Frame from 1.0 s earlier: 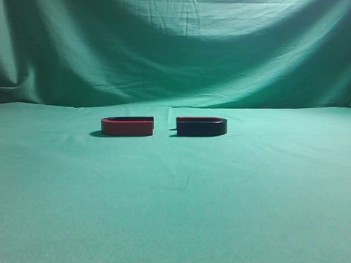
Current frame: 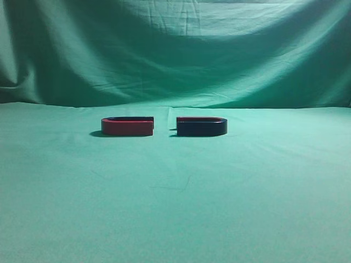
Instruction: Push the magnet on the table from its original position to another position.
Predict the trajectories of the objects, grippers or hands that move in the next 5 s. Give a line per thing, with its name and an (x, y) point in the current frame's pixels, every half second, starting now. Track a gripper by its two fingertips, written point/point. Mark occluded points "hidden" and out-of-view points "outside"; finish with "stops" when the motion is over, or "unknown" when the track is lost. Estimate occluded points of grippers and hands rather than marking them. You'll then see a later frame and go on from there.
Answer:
red and blue horseshoe magnet: (201, 126) (201, 126) (201, 126) (201, 126) (201, 126) (201, 126) (199, 126) (193, 126) (187, 126) (181, 126) (181, 126)
robot's right gripper: outside outside outside outside (306, 55)/(306, 55) (246, 98)/(246, 98) (231, 122)/(231, 122) (223, 124)/(223, 124) (214, 121)/(214, 121) (210, 114)/(210, 114) outside

